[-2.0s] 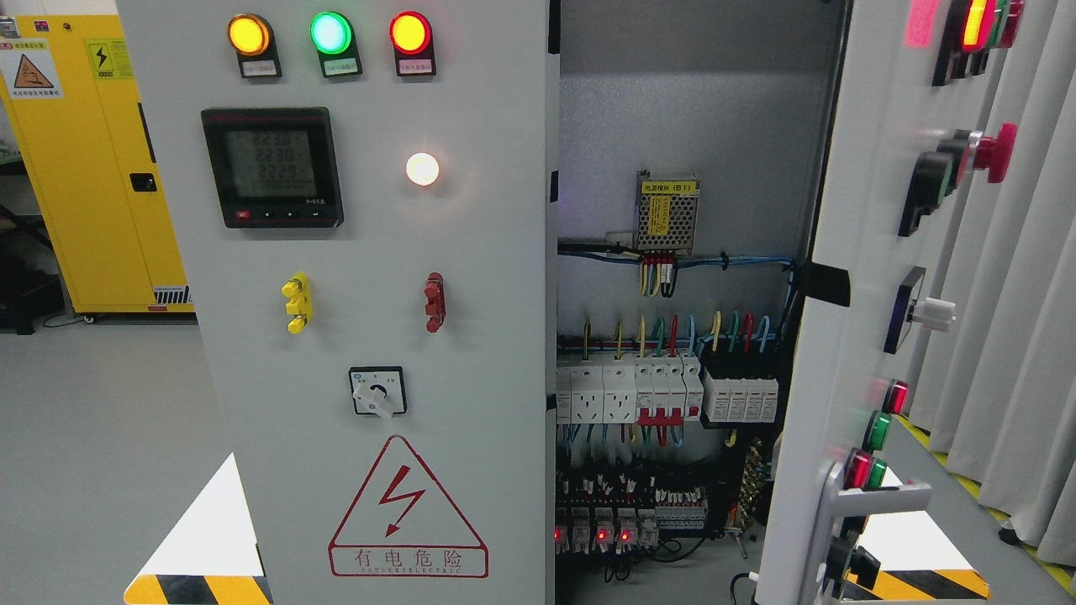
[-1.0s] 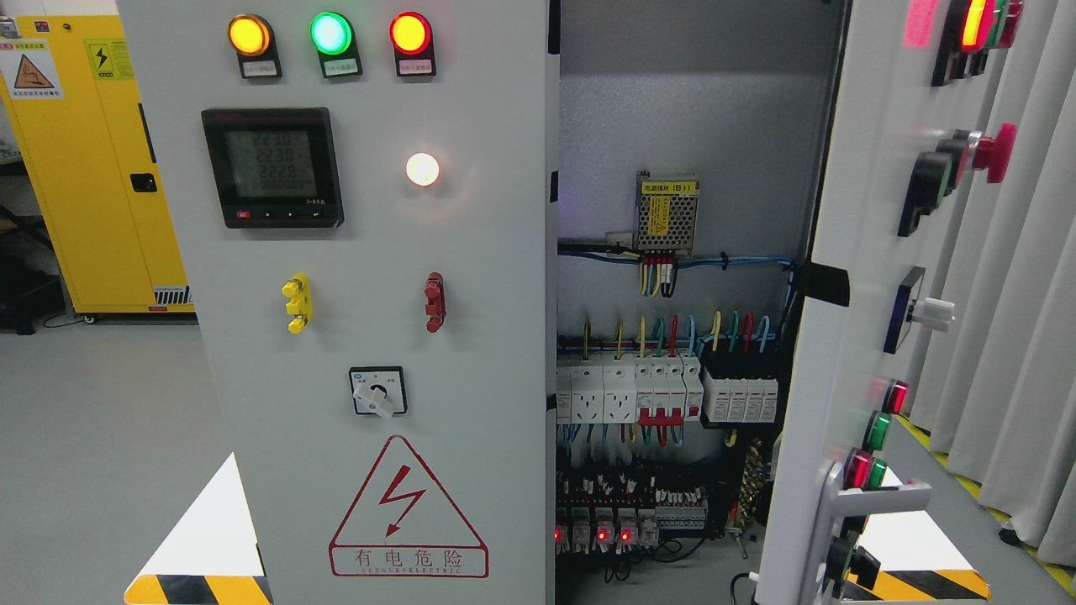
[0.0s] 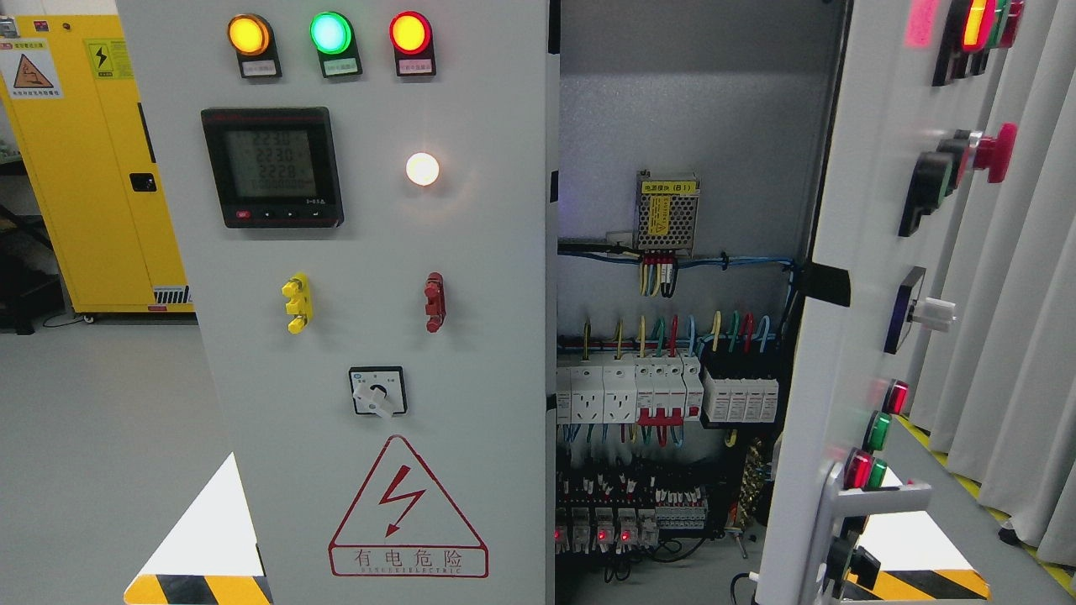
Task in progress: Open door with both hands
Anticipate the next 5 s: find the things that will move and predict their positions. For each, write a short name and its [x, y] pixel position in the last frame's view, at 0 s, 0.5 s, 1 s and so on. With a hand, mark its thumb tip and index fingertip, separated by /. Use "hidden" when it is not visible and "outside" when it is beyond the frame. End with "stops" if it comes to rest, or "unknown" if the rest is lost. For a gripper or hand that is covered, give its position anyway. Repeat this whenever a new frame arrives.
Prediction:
grey cabinet door with handle and buttons: [874, 286] [874, 286] [874, 286] [874, 286] [874, 286] [874, 286] [874, 286] [879, 286] [903, 286] [924, 291] [942, 295]
left hand: outside outside outside [235, 603]/[412, 595] [309, 506]/[504, 523] [405, 396]/[578, 427] [552, 320]/[709, 379] [660, 284]/[802, 358] [738, 265]/[863, 339] [783, 242]/[912, 318] [809, 240]/[944, 311]

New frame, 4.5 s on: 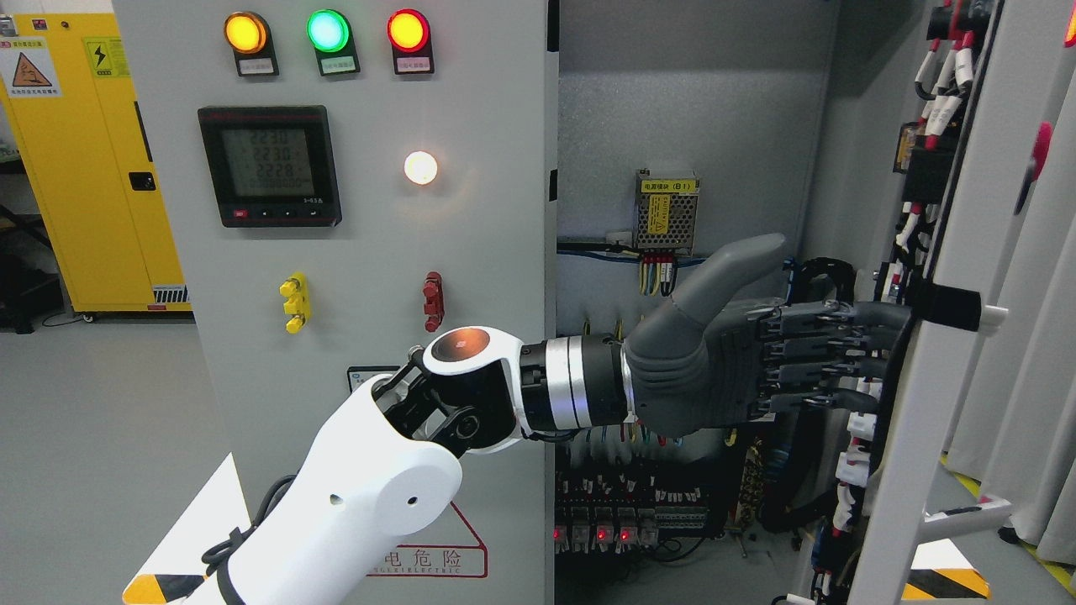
grey cabinet door with handle and buttons: [925, 291] [942, 295] [960, 299] [972, 309] [976, 315] [979, 318] [984, 320] [988, 322] stops
left hand: [783, 242]/[913, 318] [810, 240]/[944, 311] [836, 239]/[975, 304] [862, 227]/[1000, 292] [932, 228]/[1063, 294] [1004, 250]/[1074, 317] [1035, 274]/[1074, 333] [1066, 297]/[1074, 364] [1074, 318]/[1074, 402] [1074, 341]/[1074, 423] [1074, 354]/[1074, 432]

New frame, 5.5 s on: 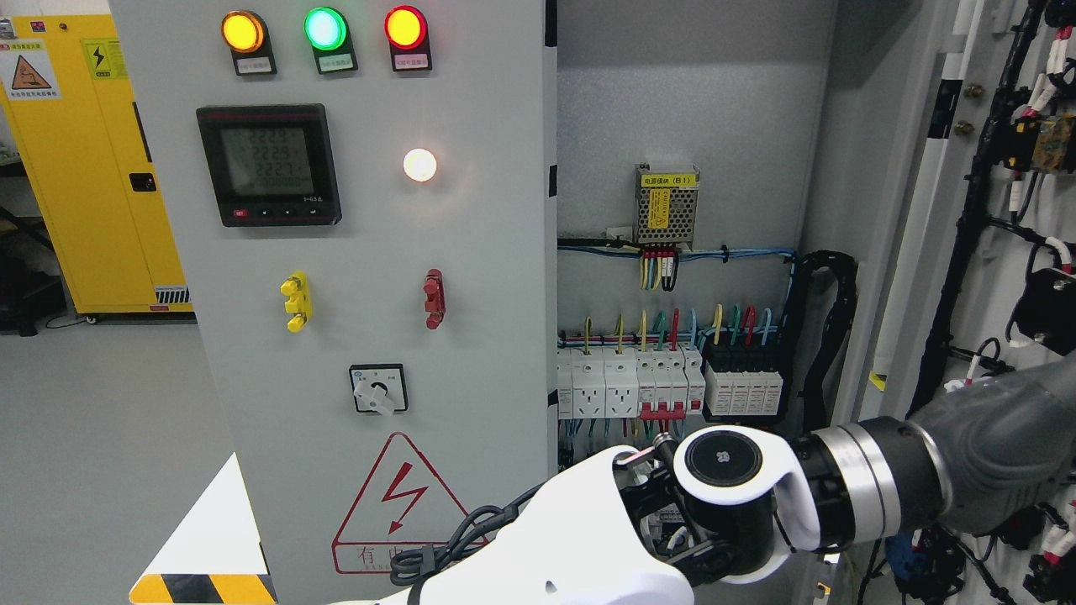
left hand: [1074, 363]/[1074, 437] [1074, 292]/[1074, 378] [883, 355]/[997, 402] outside outside outside outside outside outside outside outside

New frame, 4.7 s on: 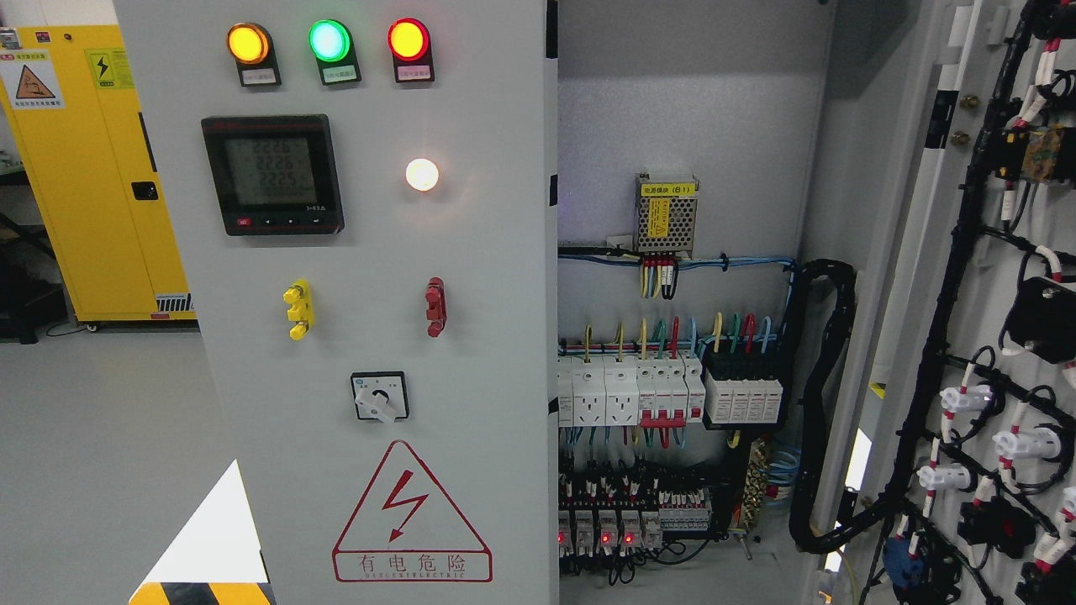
right hand: outside outside outside outside outside [673, 509]/[636, 443] [652, 431]/[623, 377] [631, 354]/[610, 312] [617, 337]/[597, 302] [606, 322]/[578, 294] [601, 311]/[560, 287]

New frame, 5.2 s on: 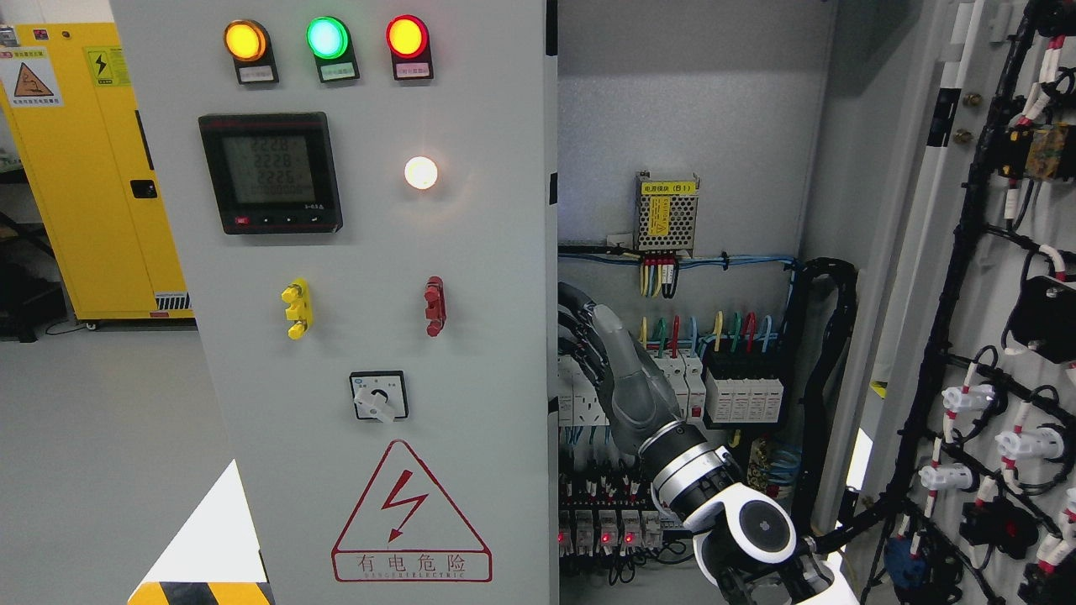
grey cabinet door with meter and warning sign: [368, 286] [368, 286] [368, 286] [368, 286] [368, 286] [368, 286] [367, 287] [336, 289] [175, 297] [120, 314] [101, 332]
right hand: [599, 309]/[553, 286] [597, 308]/[541, 287] [612, 292]/[545, 274] [614, 296]/[540, 281] [610, 299]/[532, 289] [598, 292]/[521, 293] [589, 292]/[511, 294] [588, 299]/[507, 293] [588, 333]/[497, 332] [549, 398]/[451, 401] [500, 470]/[397, 475]

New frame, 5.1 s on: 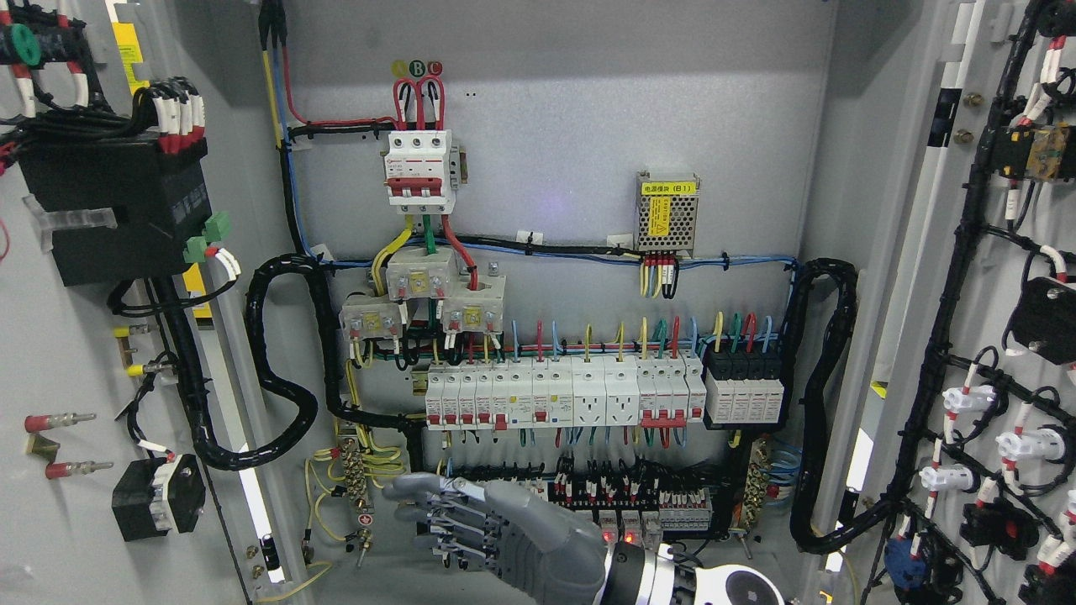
robot's right hand: [428, 524] outside outside outside outside outside outside outside outside outside outside

